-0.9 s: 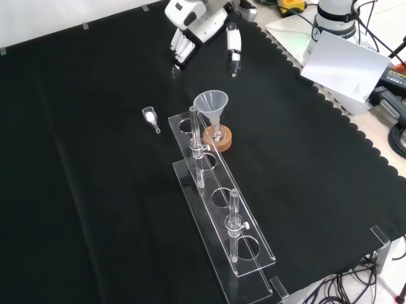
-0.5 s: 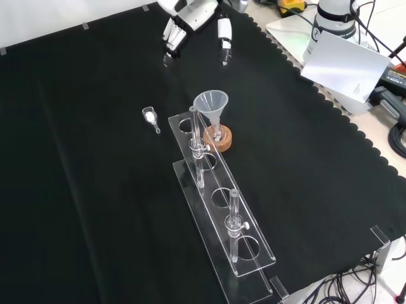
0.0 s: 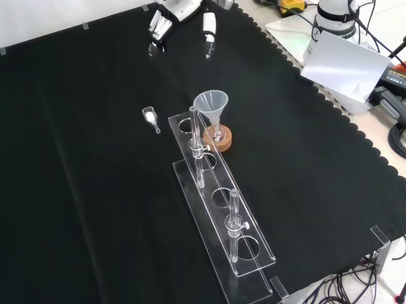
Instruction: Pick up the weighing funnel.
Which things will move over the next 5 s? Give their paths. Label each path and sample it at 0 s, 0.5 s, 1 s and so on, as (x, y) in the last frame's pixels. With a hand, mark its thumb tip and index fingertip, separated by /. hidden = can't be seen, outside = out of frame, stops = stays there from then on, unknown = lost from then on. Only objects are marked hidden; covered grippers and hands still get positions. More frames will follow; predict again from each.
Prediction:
white five-fingered robot hand: (207, 56)/(152, 54) (192, 65)/(143, 65) (182, 74)/(136, 75) (173, 83)/(129, 86) (168, 90)/(128, 94) (165, 97)/(128, 101) (165, 102)/(130, 106) (166, 108)/(132, 111) (166, 111)/(133, 115) (167, 113)/(134, 116) (167, 115)/(135, 118)

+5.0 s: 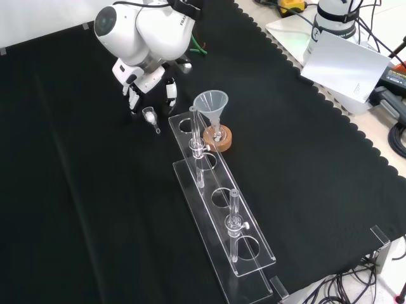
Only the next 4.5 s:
glass weighing funnel with white powder: (151, 118) (151, 118) (151, 118) (151, 119) (152, 119) (152, 119) (152, 119) (154, 118) (154, 114) (152, 105)
white five-fingered robot hand: (167, 115)/(135, 118) (168, 116)/(135, 118) (167, 116)/(135, 119) (166, 117)/(136, 120) (166, 117)/(137, 120) (165, 117)/(138, 121) (162, 118)/(141, 121) (161, 117)/(144, 120) (162, 112)/(144, 115) (160, 103)/(141, 105)

